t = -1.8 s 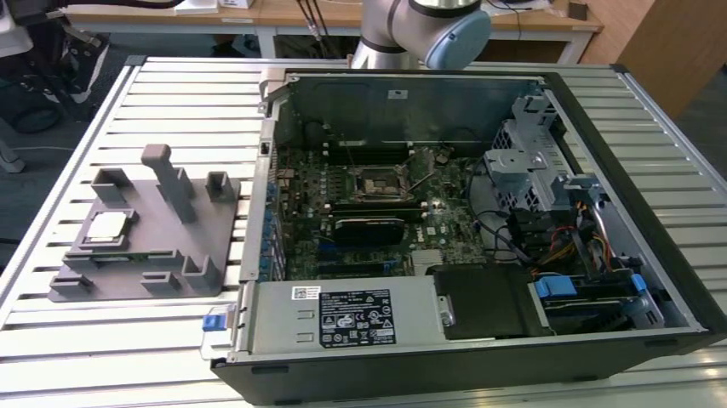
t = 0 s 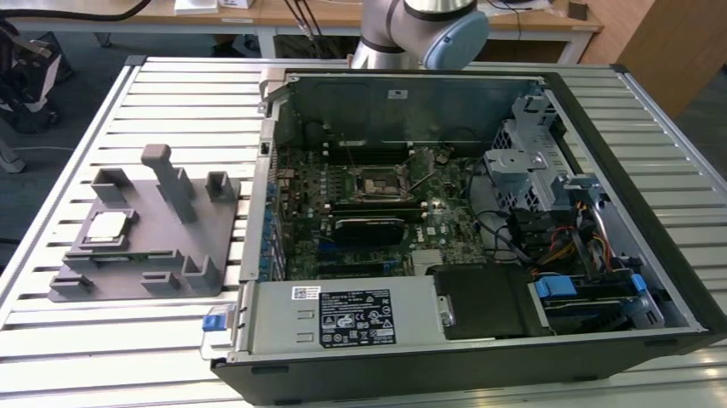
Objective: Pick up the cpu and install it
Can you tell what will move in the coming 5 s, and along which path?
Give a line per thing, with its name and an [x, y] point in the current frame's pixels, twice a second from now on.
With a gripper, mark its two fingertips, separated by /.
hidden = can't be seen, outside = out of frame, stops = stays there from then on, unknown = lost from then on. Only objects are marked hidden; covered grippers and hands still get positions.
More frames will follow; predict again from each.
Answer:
gripper: [60, 139]/[60, 139] [53, 140]/[53, 140] [51, 140]/[50, 140] [50, 141]/[50, 140] [51, 141]/[50, 141] [52, 144]/[51, 144] [54, 147]/[53, 147] stops

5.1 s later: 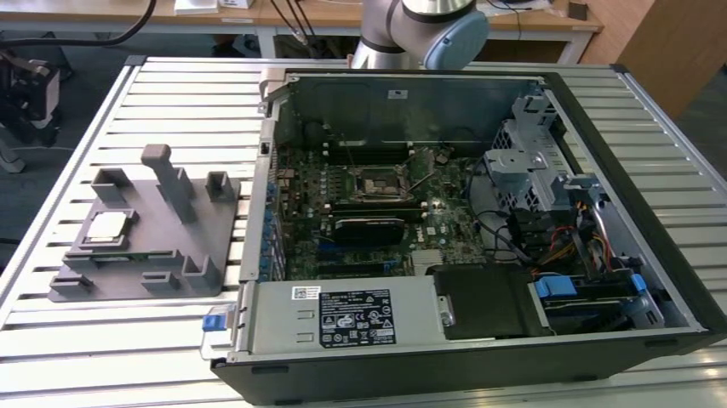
gripper: [64, 152]/[52, 152] [69, 152]/[46, 152] [72, 153]/[43, 152] [77, 153]/[38, 151] [78, 154]/[38, 152] [79, 155]/[39, 154] [79, 156]/[39, 154] [80, 157]/[40, 156] [81, 159]/[42, 158] stops

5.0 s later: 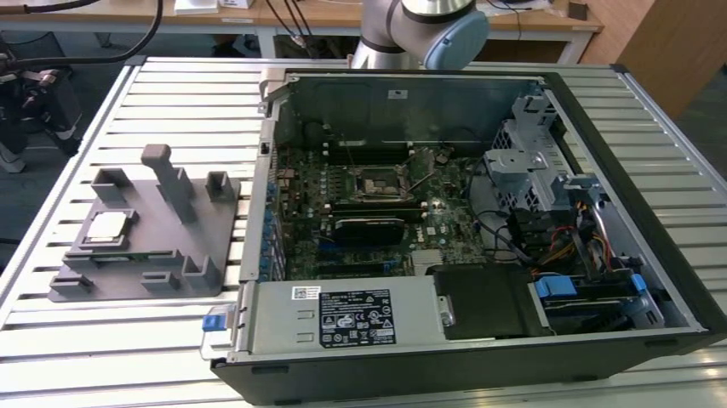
gripper: [86, 162]/[41, 160] [86, 163]/[41, 163] [87, 168]/[41, 168] [90, 172]/[45, 172] [92, 175]/[48, 175] [93, 176]/[49, 176] [94, 176]/[49, 177] [94, 178]/[50, 178] stops

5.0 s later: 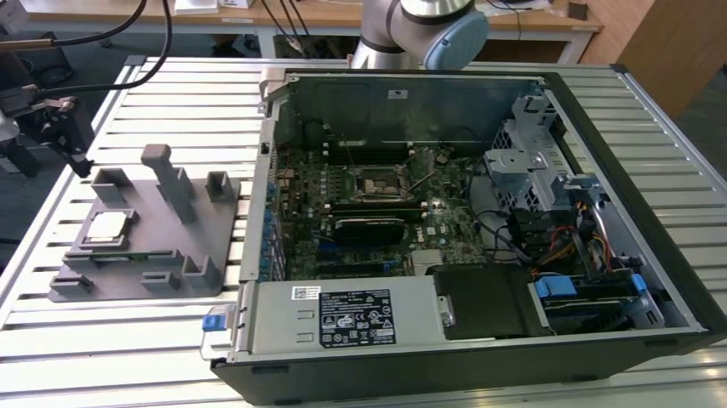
gripper: [97, 181]/[53, 182] [97, 182]/[54, 183] [98, 183]/[54, 183] [98, 184]/[55, 184] [99, 185]/[56, 185] [100, 186]/[57, 187] [101, 187]/[58, 188] [102, 188]/[60, 189] [103, 190]/[61, 191] [106, 193]/[64, 194] [108, 198]/[67, 199]

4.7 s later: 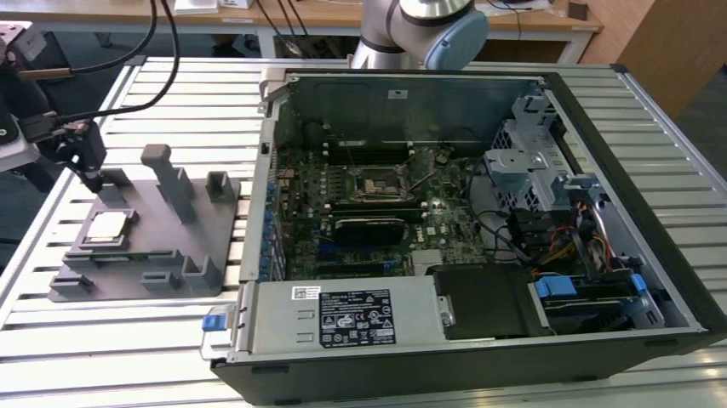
gripper: [107, 195]/[65, 196] [109, 200]/[68, 200] [112, 202]/[71, 203] [113, 204]/[72, 205] [115, 206]/[75, 207] [118, 208]/[74, 209] [121, 211]/[76, 212] [124, 215]/[80, 216] [126, 218]/[83, 219] [128, 220]/[85, 221] [130, 222]/[87, 224]

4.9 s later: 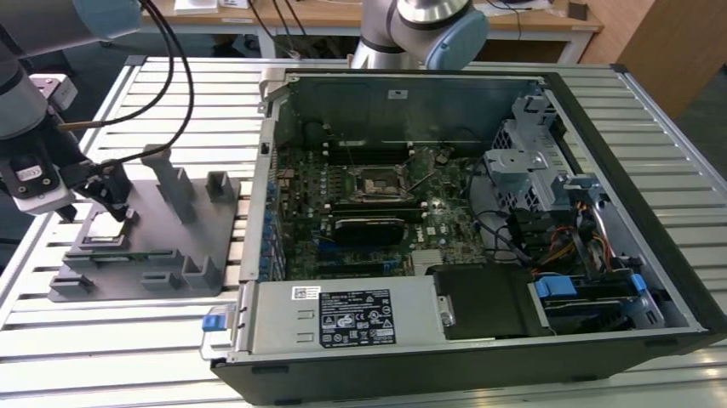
gripper: [129, 222]/[86, 223] [131, 225]/[89, 226] [132, 226]/[90, 227] [133, 228]/[91, 229] [134, 230]/[92, 231] [135, 230]/[93, 231] [135, 230]/[93, 231] [136, 230]/[95, 232] [137, 231]/[95, 232] [133, 232]/[100, 233] [132, 232]/[101, 233]

